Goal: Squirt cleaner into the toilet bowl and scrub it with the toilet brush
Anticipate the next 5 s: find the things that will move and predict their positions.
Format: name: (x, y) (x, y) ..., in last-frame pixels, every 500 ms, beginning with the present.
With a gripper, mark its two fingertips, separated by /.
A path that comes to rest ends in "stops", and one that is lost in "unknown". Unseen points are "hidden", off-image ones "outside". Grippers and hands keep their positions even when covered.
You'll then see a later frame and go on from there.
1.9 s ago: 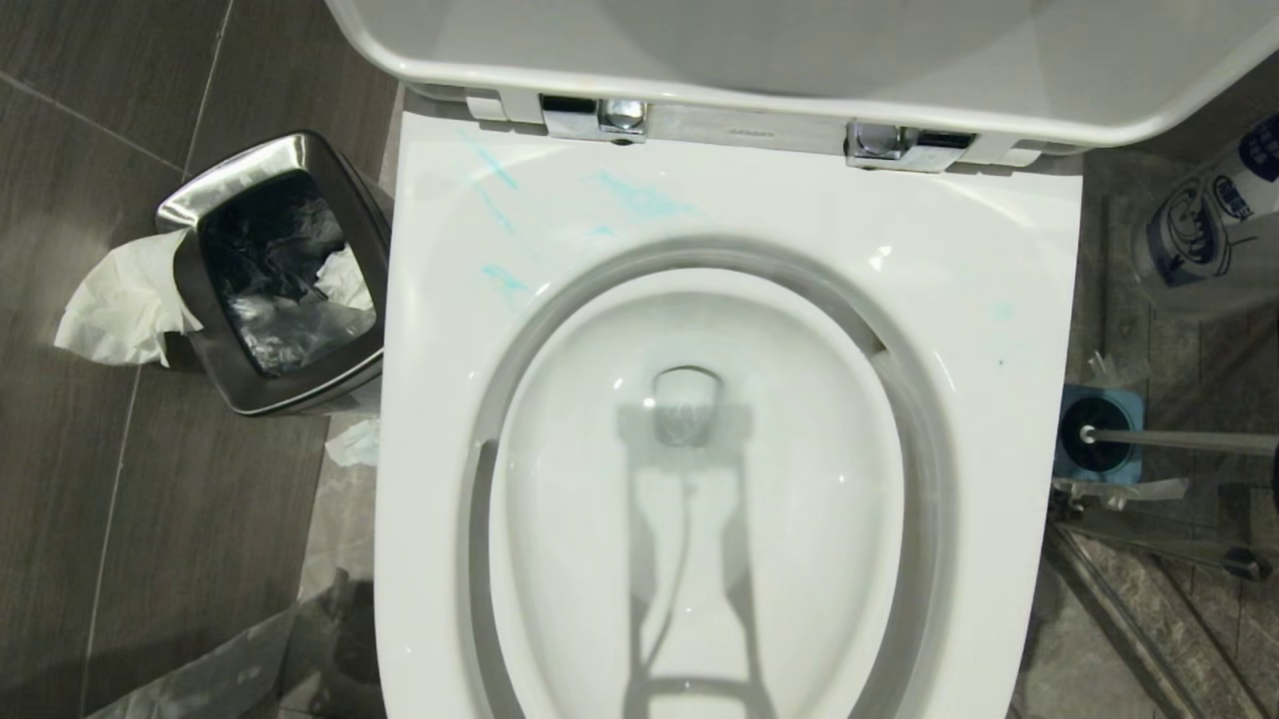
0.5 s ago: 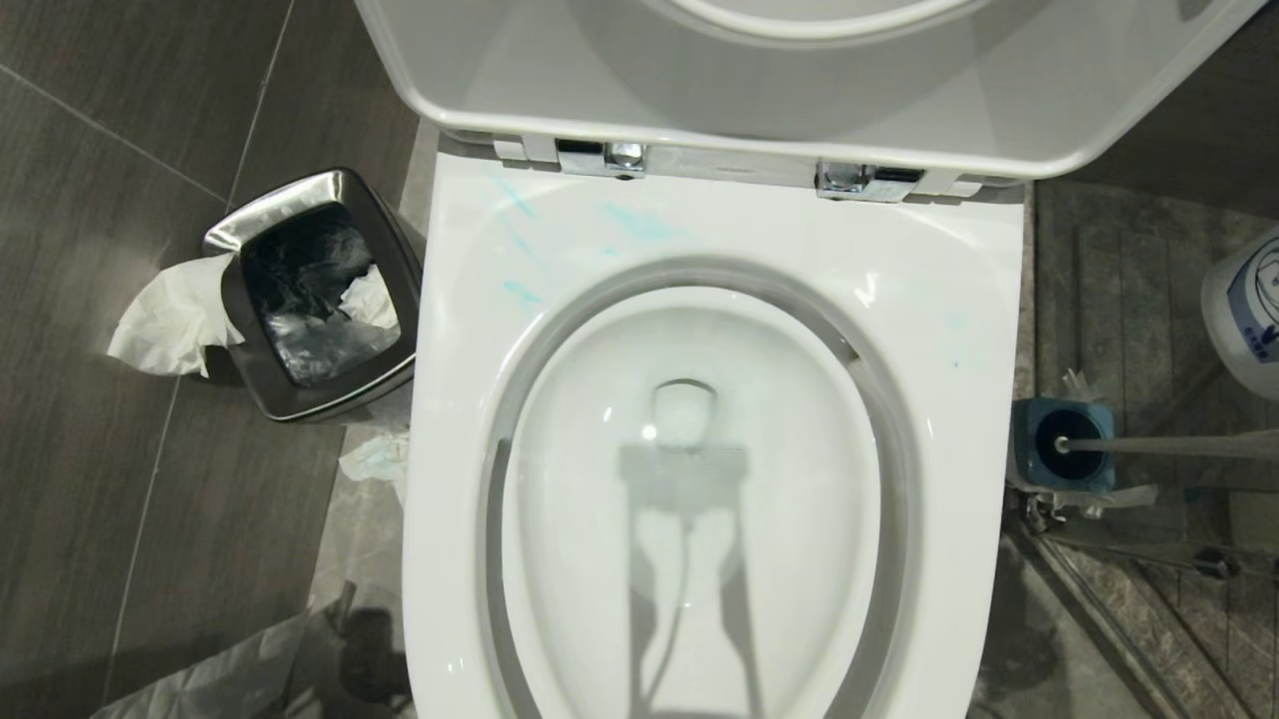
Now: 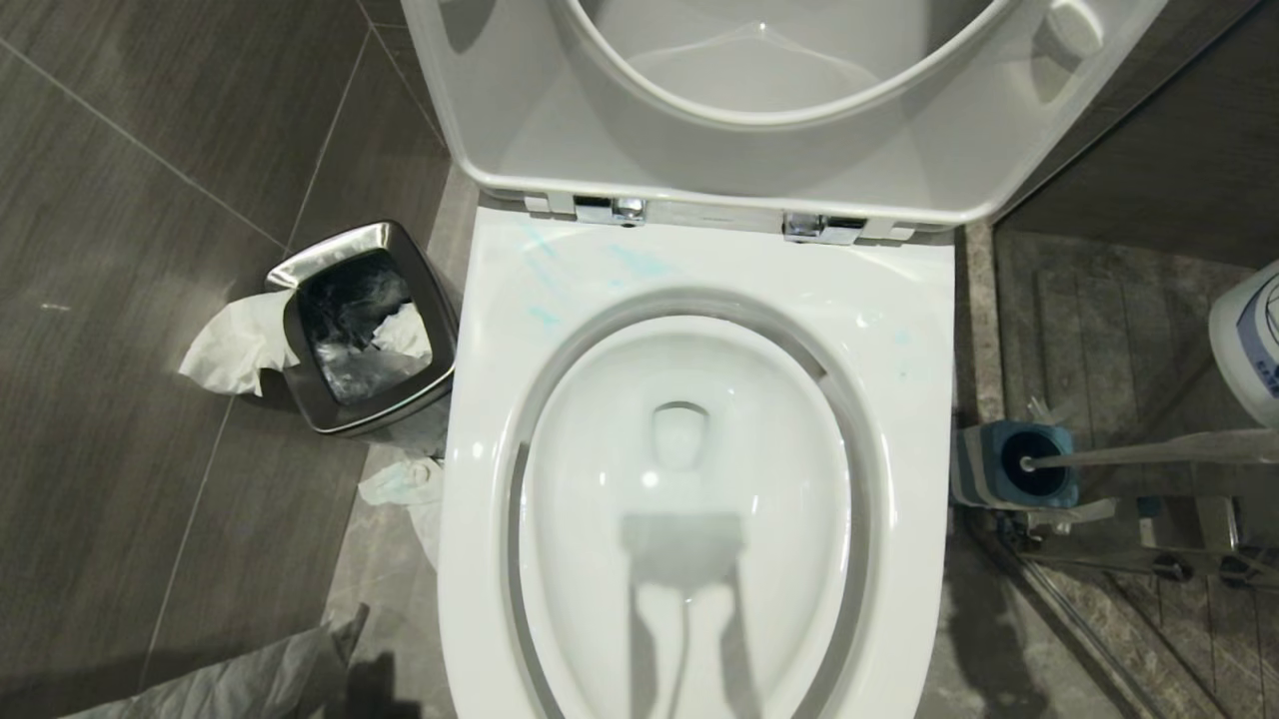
white cleaner bottle with orange cap: (1269, 340) (1270, 353) (1268, 367) (1264, 374) (1263, 379) (1254, 372) (1242, 362) (1180, 336) (1100, 305) (1021, 276) (958, 285)
robot's right gripper: outside outside outside outside outside outside outside (1229, 270)/outside (1077, 265)/(1147, 262) (970, 284)/(1033, 278) (907, 296)/(969, 285)

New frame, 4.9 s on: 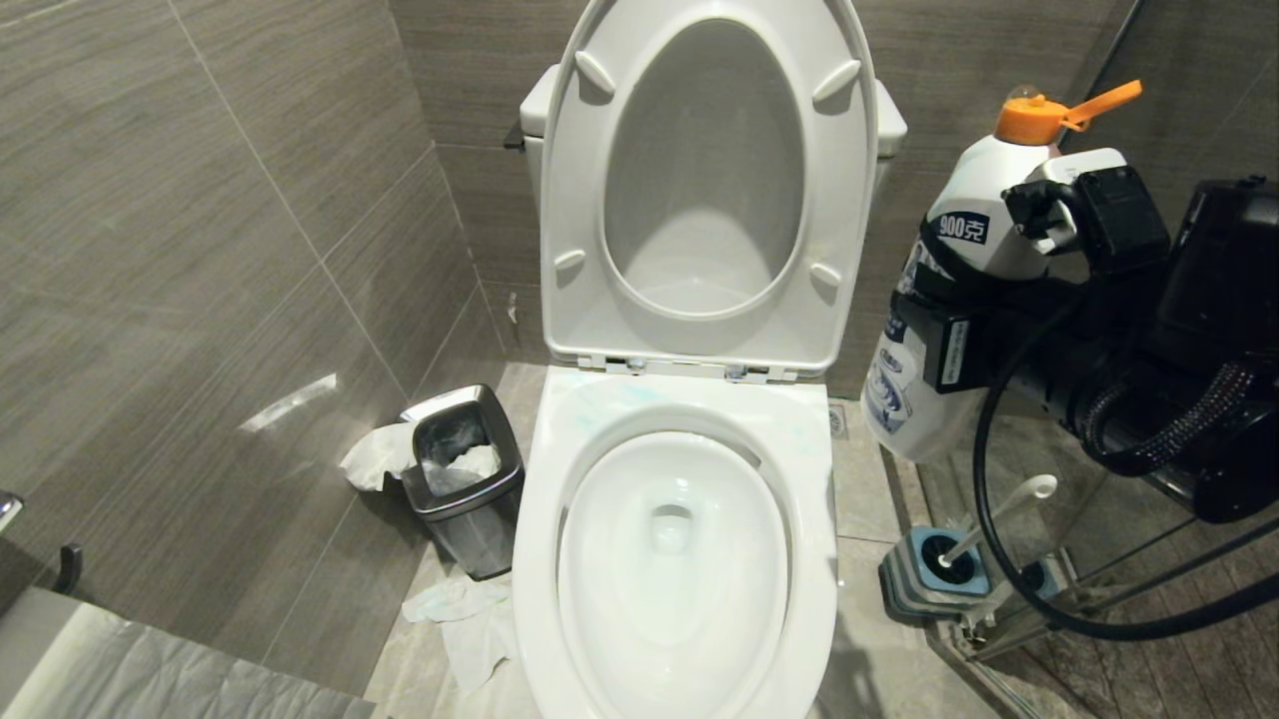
white cleaner bottle with orange cap: (959, 286) (953, 283) (954, 280) (946, 271) (934, 267) (926, 261) (933, 251) (931, 247) (930, 245) (928, 242) (918, 239)
robot's right gripper: (911, 295)/(974, 286) (906, 303)/(969, 284) (906, 310)/(966, 278) (906, 297)/(960, 254) (902, 303)/(947, 252) (908, 286)/(945, 228) (920, 285)/(951, 225) (920, 276)/(942, 215) (919, 277)/(930, 217) (917, 273)/(920, 215) (916, 270)/(911, 214)

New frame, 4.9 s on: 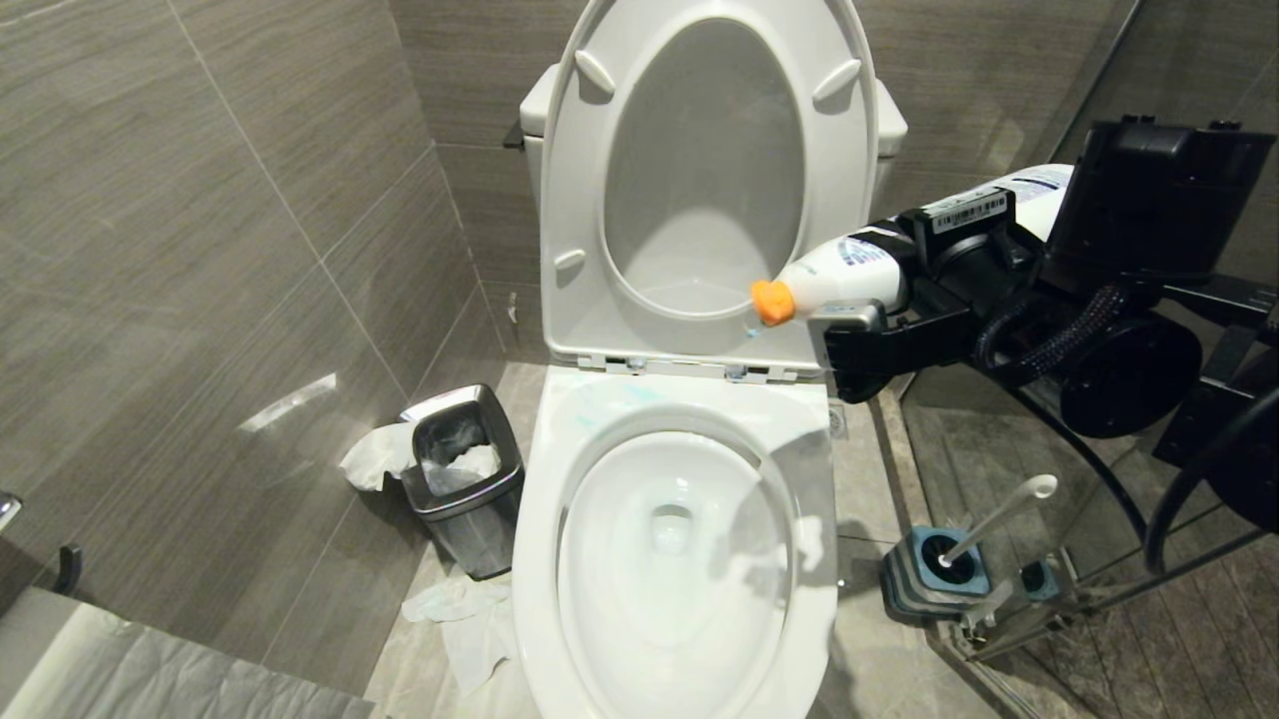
white cleaner bottle with orange cap: (921, 240) (893, 232) (863, 237) (853, 242) (853, 248) (850, 264) (848, 276) (857, 272) (893, 258) (948, 247) (999, 233)
robot's right gripper: (916, 272)/(911, 215) (895, 264)/(888, 207) (863, 265)/(855, 210) (857, 271)/(848, 217) (858, 271)/(850, 217) (852, 284)/(854, 229) (847, 296)/(864, 242) (845, 299)/(878, 250) (880, 277)/(918, 228) (929, 271)/(973, 224) (972, 244)/(1024, 198)

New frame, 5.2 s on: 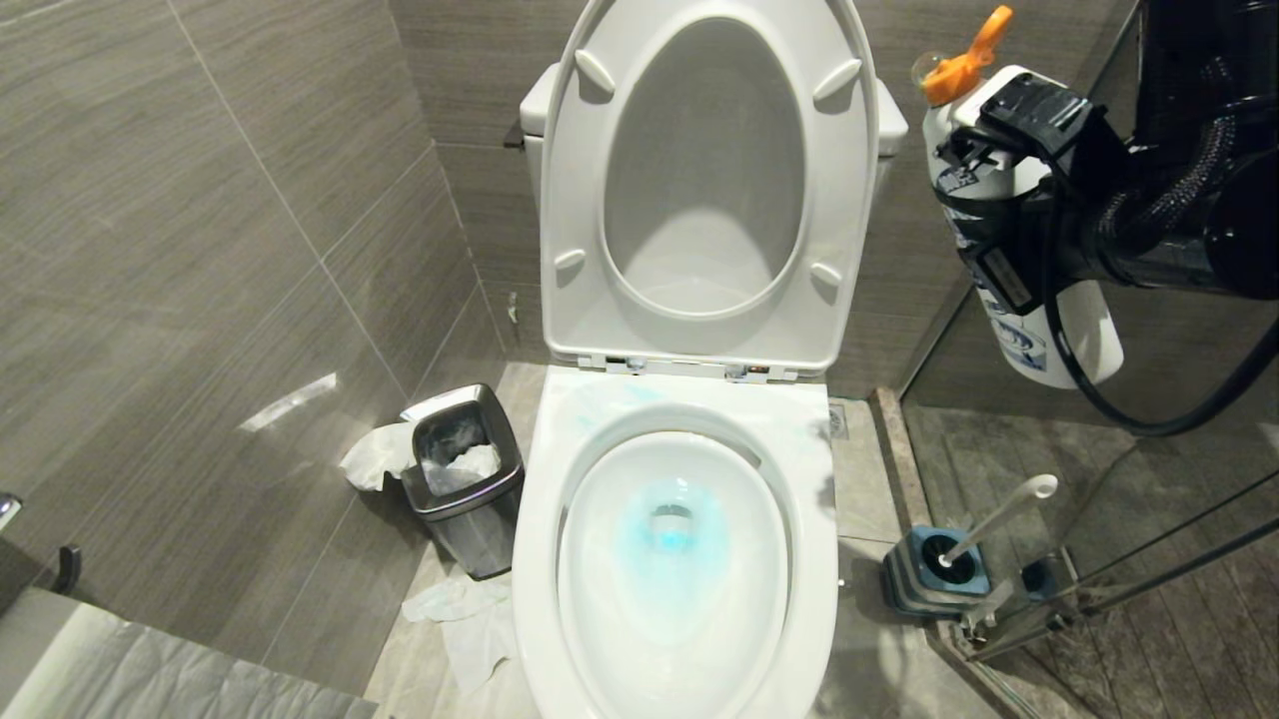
white cleaner bottle with orange cap: (1019, 228) (1051, 216) (1081, 236) (1083, 226) (1051, 254) (1017, 284) (1002, 297) (988, 309) (961, 326) (936, 339) (917, 336)
robot's right gripper: (976, 246)/(1031, 205) (1004, 233)/(1063, 207) (1042, 248)/(1095, 229) (1043, 238)/(1096, 223) (1016, 250)/(1066, 247) (986, 283)/(1032, 280) (967, 304)/(1010, 300) (957, 310)/(1000, 305) (932, 327)/(973, 321) (910, 333)/(948, 328) (892, 331)/(928, 327)

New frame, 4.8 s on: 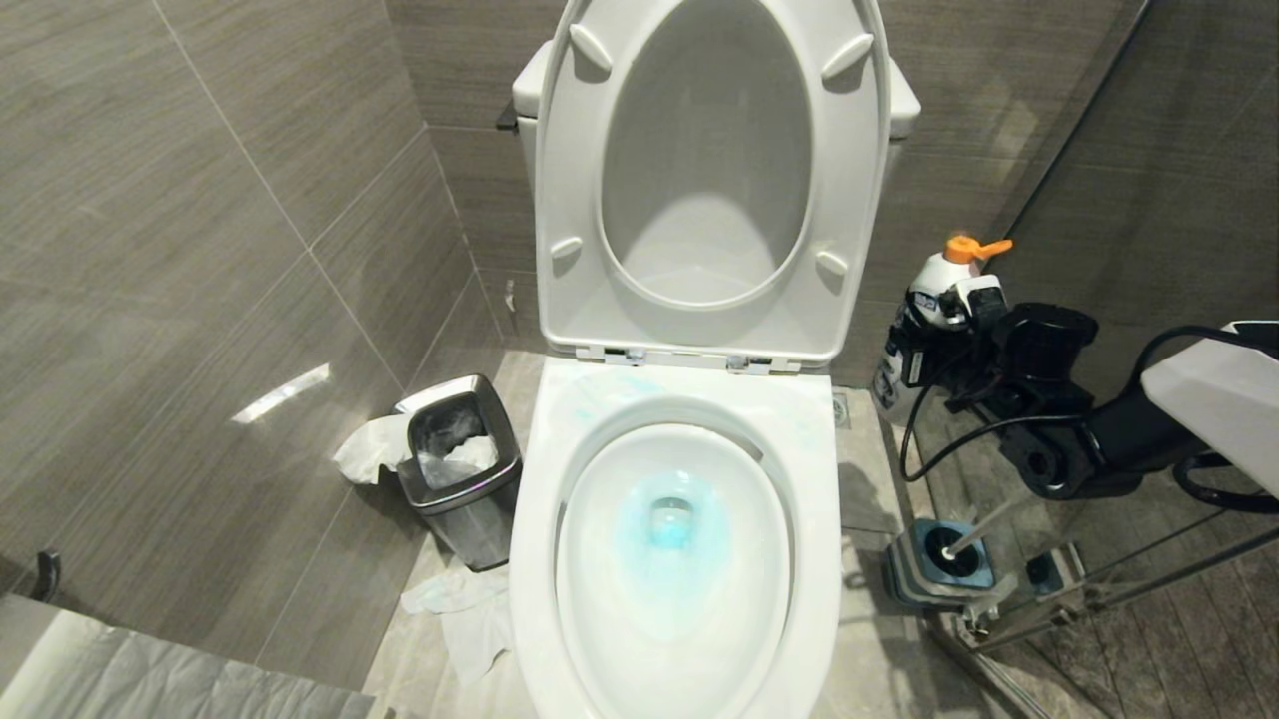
white cleaner bottle with orange cap: (925, 336) (904, 337) (896, 328) (905, 324) (911, 336) hidden hidden hidden hidden hidden hidden
robot's right gripper: (900, 329)/(936, 324) (880, 333)/(915, 329) (871, 328)/(906, 323) (865, 316)/(900, 311) (862, 321)/(896, 317) (857, 310)/(891, 306) (856, 302)/(890, 298) (856, 304)/(890, 300) stops

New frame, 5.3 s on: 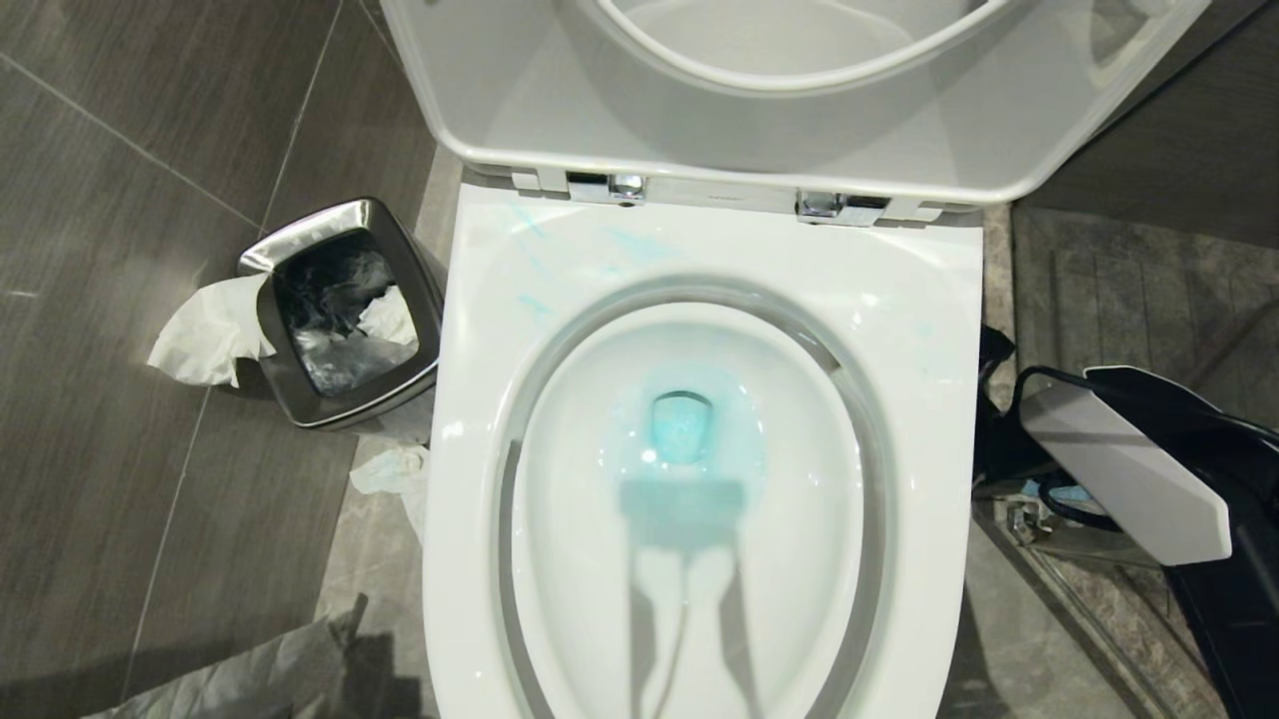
robot's right gripper: (853, 312)/(898, 307) (849, 313)/(910, 307) (845, 331)/(914, 324) (856, 347)/(934, 341) (909, 355)/(976, 350) (1010, 350)/(1012, 350) (1118, 321)/(1120, 321) (1218, 274)/(1221, 274) outside outside outside

